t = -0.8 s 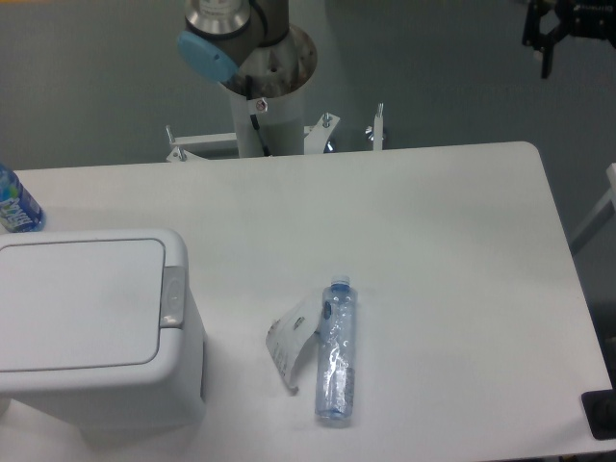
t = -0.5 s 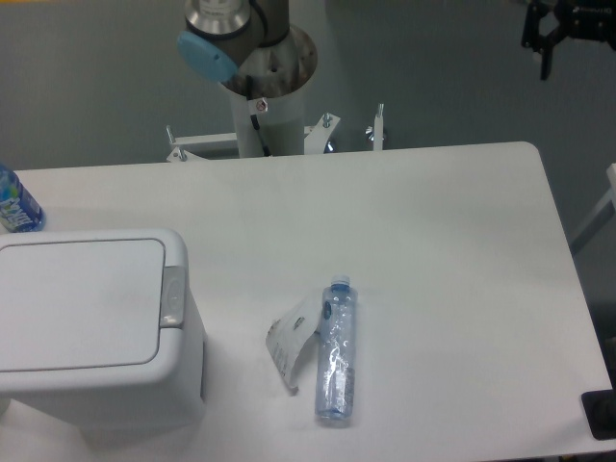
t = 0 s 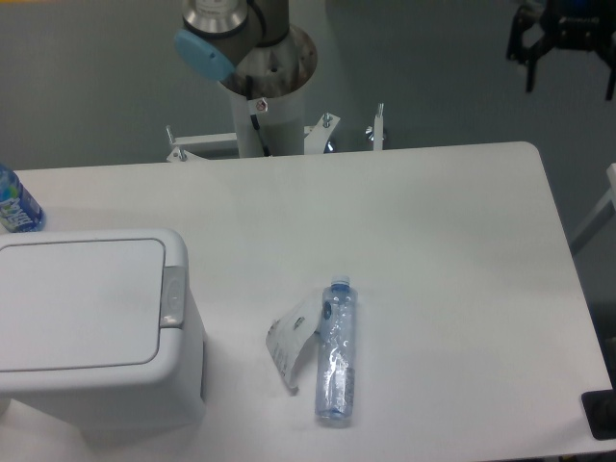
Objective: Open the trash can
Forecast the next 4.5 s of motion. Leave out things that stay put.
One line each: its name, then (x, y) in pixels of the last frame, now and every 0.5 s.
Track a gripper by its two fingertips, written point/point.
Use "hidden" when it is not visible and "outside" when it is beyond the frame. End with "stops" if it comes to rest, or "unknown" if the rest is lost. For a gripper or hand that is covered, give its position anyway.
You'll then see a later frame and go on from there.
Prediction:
white trash can lid: (79, 304) (79, 304) (79, 304) (79, 304) (79, 304) (79, 304) (79, 304) (63, 294) (6, 269) (7, 300)
gripper: outside/(543, 80) (550, 157)/(470, 167) (397, 262)/(323, 275) (331, 293)/(255, 303) (285, 297)/(208, 304) (272, 300)/(197, 305) (262, 301)/(187, 305) (261, 300)/(185, 304) (259, 302)/(183, 306) (304, 285)/(227, 296)

